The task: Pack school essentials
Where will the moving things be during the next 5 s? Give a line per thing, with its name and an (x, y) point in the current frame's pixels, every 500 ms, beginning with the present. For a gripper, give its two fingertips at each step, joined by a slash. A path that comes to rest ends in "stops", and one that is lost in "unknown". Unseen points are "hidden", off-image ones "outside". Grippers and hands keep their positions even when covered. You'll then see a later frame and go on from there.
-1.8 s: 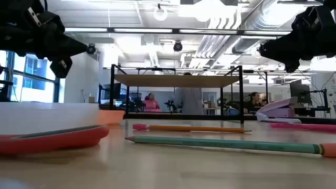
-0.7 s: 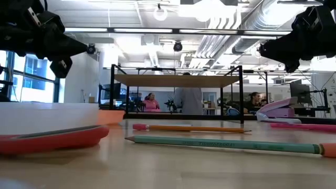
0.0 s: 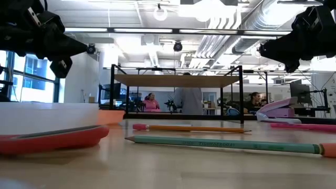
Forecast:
robot's left gripper: (88, 48)/(88, 48) (89, 50)/(89, 50) (85, 61)/(84, 61) (86, 77)/(85, 62) (87, 54)/(81, 33) (69, 31)/(62, 11) (5, 24)/outside outside outside outside outside

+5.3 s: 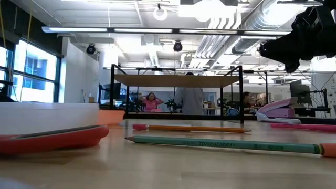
red pen: hidden hidden hidden hidden hidden (32, 62) (18, 79) hidden hidden hidden hidden
robot's left gripper: outside outside outside outside outside (35, 62)/(29, 62) (26, 88)/(17, 88) (39, 99)/(32, 98) (54, 101)/(46, 99) (64, 95)/(50, 90) (92, 51)/(84, 39)

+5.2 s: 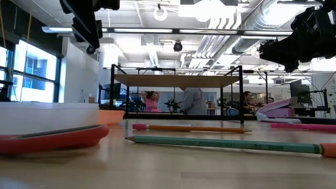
pink pen: (308, 127) (308, 127) (308, 127) (308, 127) (308, 127) (308, 127) (308, 127) (308, 127) (308, 127) (308, 127) (299, 124)
robot's left gripper: (98, 46)/(95, 33) (99, 38)/(101, 24) (104, 38)/(106, 23) (104, 37)/(104, 23) (103, 36)/(101, 21) stops
robot's right gripper: (261, 52)/(258, 57) (259, 45)/(258, 53) (263, 19)/(260, 28) (294, 51)/(296, 59) (310, 76)/(316, 82) (317, 92)/(322, 96) (319, 114)/(322, 114) (325, 131)/(329, 128) (335, 140)/outside (332, 136)/(334, 135) (331, 136)/(333, 135)

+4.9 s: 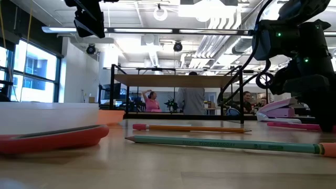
pink pen: (306, 127) (272, 112) (215, 56) (184, 9) hidden hidden hidden hidden hidden (144, 12) (76, 31)
robot's left gripper: (103, 36)/(101, 21) (103, 36)/(101, 21) (107, 34)/(103, 19) (139, 4)/outside outside outside outside outside outside outside (96, 21)/(95, 18)
robot's right gripper: (332, 136)/(334, 135) (288, 118)/(290, 118) (218, 60)/(220, 63) (179, 4)/(180, 9) outside outside outside outside outside outside/(171, 4) outside/(182, 16)

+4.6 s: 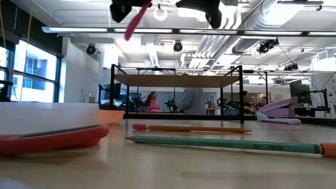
pink pen: (139, 17) (60, 34) (28, 61) hidden hidden hidden hidden hidden hidden hidden hidden
robot's left gripper: (150, 2)/outside (81, 26)/(79, 24) (51, 59)/(48, 58) (52, 92)/(49, 92) (62, 98)/(54, 98) (71, 80)/(63, 77) (94, 22)/(91, 14) (104, 26)/(103, 18) stops
robot's right gripper: outside/(175, 5) (178, 0)/(181, 18) (177, 10)/(181, 25) (179, 13)/(183, 28) (179, 14)/(183, 29) (181, 14)/(184, 29) (181, 7)/(183, 21) (214, 10)/(216, 28) (282, 26)/(275, 49) outside/(327, 80) (312, 13)/(293, 38)

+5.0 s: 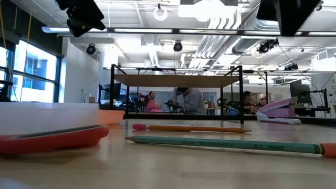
green pencil with orange eraser: (234, 144) (234, 144) (234, 144) (235, 144) (236, 143) (234, 138) (184, 102) (135, 67) (107, 45) (92, 30) (94, 29)
robot's left gripper: (105, 27)/(103, 19) (105, 28)/(103, 19) (105, 28)/(103, 19) (105, 28)/(103, 19) (103, 29)/(101, 21) (96, 37)/(94, 30) (79, 45)/(72, 33) (71, 40)/(57, 27) (71, 40)/(57, 28) (71, 37)/(57, 26) (67, 28)/(60, 22)
robot's right gripper: (312, 13)/(293, 38) outside/(322, 122) outside/(327, 155) outside outside outside (250, 130)/(250, 131) (168, 70)/(169, 71) (135, 45)/(136, 48) (117, 35)/(118, 38) (117, 36)/(118, 39)

